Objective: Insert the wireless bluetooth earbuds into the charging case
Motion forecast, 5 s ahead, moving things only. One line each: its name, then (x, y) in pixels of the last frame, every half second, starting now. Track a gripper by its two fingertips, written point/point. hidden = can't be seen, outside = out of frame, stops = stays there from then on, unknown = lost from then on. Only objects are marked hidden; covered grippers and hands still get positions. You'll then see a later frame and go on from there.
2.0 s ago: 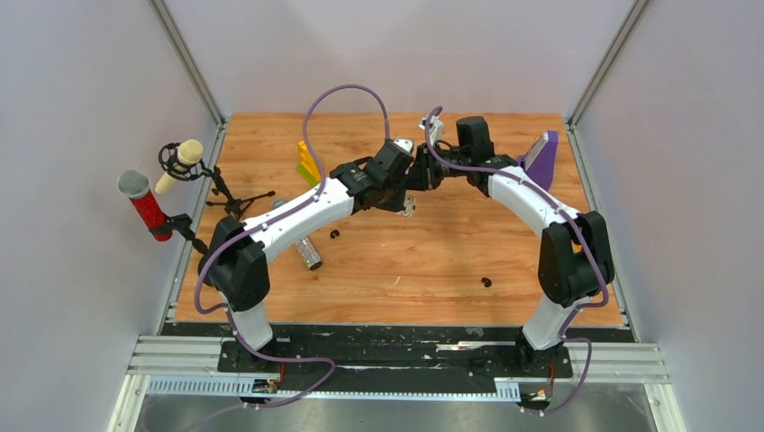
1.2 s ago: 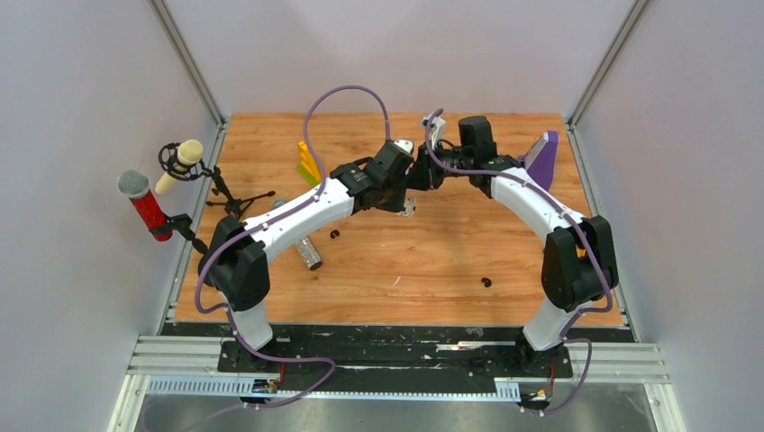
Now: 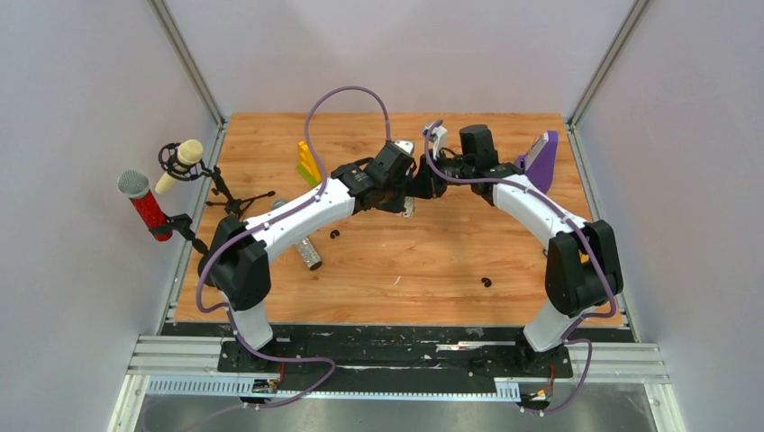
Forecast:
white charging case: (407, 208) (405, 210) (405, 212) (401, 213) (400, 214) (400, 214) (400, 214) (400, 214) (405, 217) (413, 224) (421, 233)
white earbud: hidden hidden (455, 241) (462, 243) (462, 243) (462, 243) (462, 244) (463, 238) (464, 211) hidden hidden
robot's left gripper: (399, 205)/(400, 205) (401, 212)/(402, 212) (397, 211)/(398, 211) (392, 211)/(393, 211) (392, 212)/(393, 212) (392, 212)/(393, 212) (392, 211)/(393, 211) (392, 211)/(393, 212) (397, 214)/(397, 214) (410, 222)/(411, 222) (418, 230)/(418, 230)
robot's right gripper: (404, 192)/(406, 190) (406, 193)/(407, 191) (417, 187)/(419, 185) (453, 209)/(463, 206) (460, 234)/(472, 232) (459, 240)/(467, 239) (462, 242)/(469, 241) (463, 240)/(467, 239) (466, 198)/(469, 195) (443, 191)/(445, 187) (426, 202)/(427, 198)

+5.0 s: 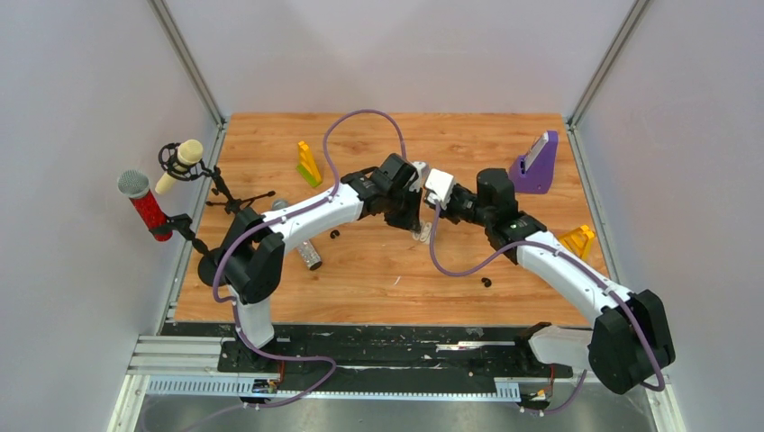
white charging case: (421, 233) (422, 233) (423, 234) (423, 234) (424, 234) (425, 235) (424, 234) (420, 230) (406, 213) (406, 201) (408, 220)
robot's left gripper: (418, 230)/(418, 230) (418, 230)/(419, 230) (419, 231)/(420, 231) (420, 231)/(420, 232) (419, 232)/(420, 232) (420, 231)/(421, 231) (418, 231)/(419, 231) (415, 227)/(415, 227) (389, 204)/(390, 204) (402, 194)/(402, 195) (408, 225)/(409, 226)
robot's right gripper: (426, 200)/(427, 196) (427, 209)/(428, 205) (425, 215)/(427, 211) (426, 219)/(427, 215) (426, 222)/(427, 218) (432, 222)/(433, 218) (433, 224)/(434, 220) (434, 224)/(436, 217) (442, 204)/(458, 177) (444, 201)/(450, 197) (437, 203)/(440, 207)

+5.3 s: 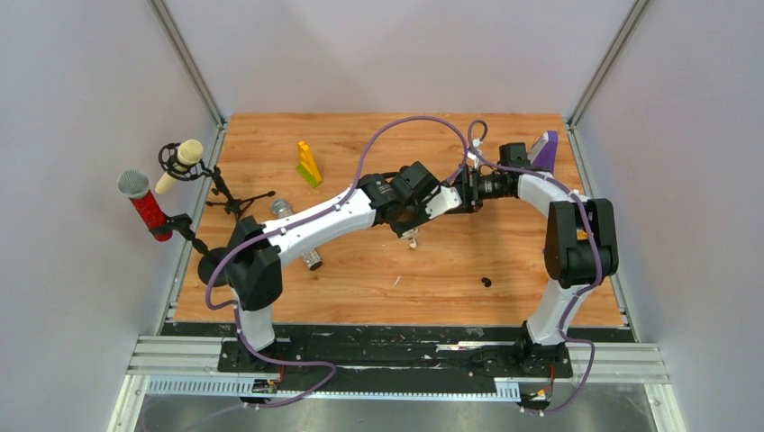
white charging case: (409, 230) (406, 230) (402, 229) (403, 229) (403, 229) (403, 232) (399, 258) (399, 266) (401, 266) (406, 266) (408, 266)
robot's left gripper: (405, 224)/(405, 225) (389, 209)/(389, 210) (398, 223)/(399, 223) (401, 222)/(401, 222) (402, 222)/(402, 223) (402, 222)/(402, 223) (401, 218)/(406, 228) (379, 201)/(395, 225) (363, 206)/(380, 231) (378, 230)/(391, 257) (377, 227)/(390, 255)
robot's right gripper: (435, 206)/(444, 210) (427, 211)/(434, 213) (417, 215)/(420, 220) (410, 221)/(412, 227) (409, 225)/(410, 228) (409, 225)/(409, 228) (408, 226)/(409, 227) (419, 217)/(424, 220) (417, 225)/(429, 224) (443, 205)/(457, 198) (449, 210)/(464, 201)

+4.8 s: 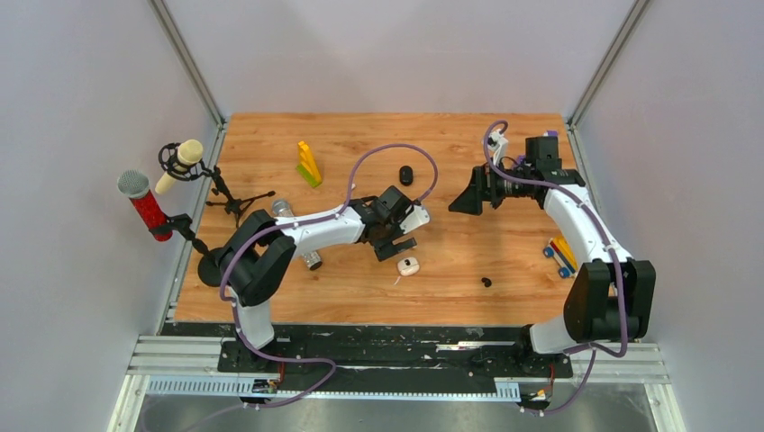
robot's left gripper: (373, 223)/(386, 251) (386, 237)/(396, 266) (399, 255)/(405, 284) (407, 264)/(412, 292) (414, 277)/(418, 304) (406, 261)/(415, 289) (405, 269)/(415, 294) (414, 286)/(421, 310) (427, 280)/(433, 304) (430, 267)/(434, 292) (409, 284)/(414, 308)
robot's right gripper: (449, 207)/(464, 197) (451, 210)/(465, 202) (458, 209)/(474, 202) (462, 208)/(478, 200) (464, 207)/(480, 199) (468, 206)/(484, 200) (472, 205)/(488, 199) (478, 202)/(494, 198) (482, 202)/(498, 199) (493, 204)/(514, 197) (498, 205)/(519, 199)

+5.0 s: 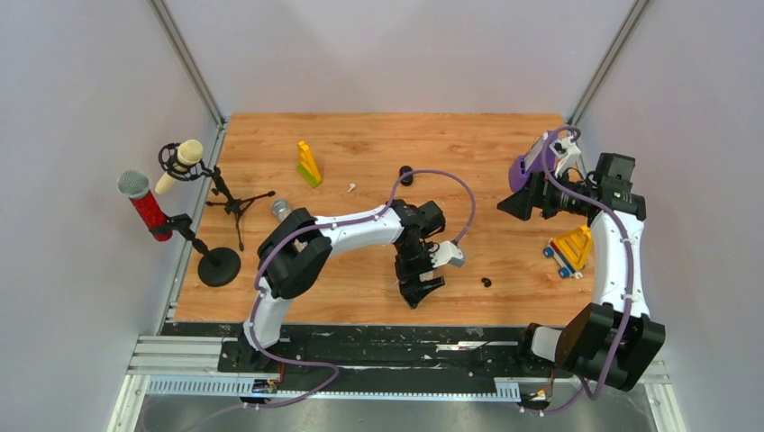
white charging case: hidden hidden hidden hidden (450, 249) (451, 249) (456, 247) (462, 245) stops
robot's left gripper: (410, 284)/(415, 308) (433, 276)/(442, 298) (462, 266)/(475, 284) (457, 250)/(469, 265) (372, 193)/(389, 205) (349, 181)/(369, 199) stops
robot's right gripper: (499, 204)/(520, 199) (508, 198)/(530, 193) (533, 187)/(559, 185) (531, 190)/(554, 190) (465, 220)/(488, 219) (435, 254)/(460, 244) (441, 254)/(463, 242) (451, 250)/(465, 236) (445, 238)/(462, 210) (461, 256)/(477, 227) (468, 249)/(486, 221)

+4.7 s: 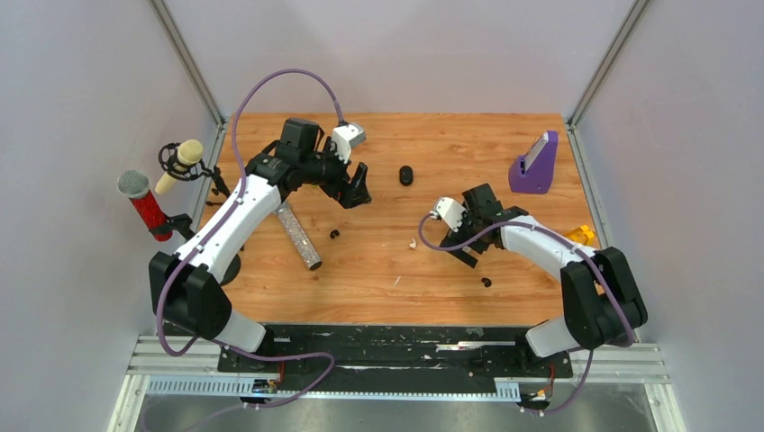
white charging case: (468, 248) (460, 242) (458, 240) (458, 240) (458, 240) hidden (451, 229) (441, 209) (431, 224) (434, 222) (436, 217)
robot's left gripper: (351, 181)/(370, 199) (351, 181)/(371, 199) (352, 183)/(371, 201) (353, 183)/(372, 201) (353, 183)/(372, 201) (353, 183)/(372, 201) (364, 181)/(381, 197) (407, 195)/(419, 207) (427, 209)/(438, 222) (427, 211)/(438, 223) (423, 205)/(433, 218)
robot's right gripper: (464, 258)/(480, 229) (471, 244)/(490, 217) (470, 243)/(487, 215) (458, 245)/(475, 222) (454, 252)/(469, 230) (457, 249)/(466, 235) (456, 237)/(465, 222) (441, 220)/(449, 199) (429, 233)/(435, 211) (431, 231)/(438, 209) (433, 228)/(440, 206)

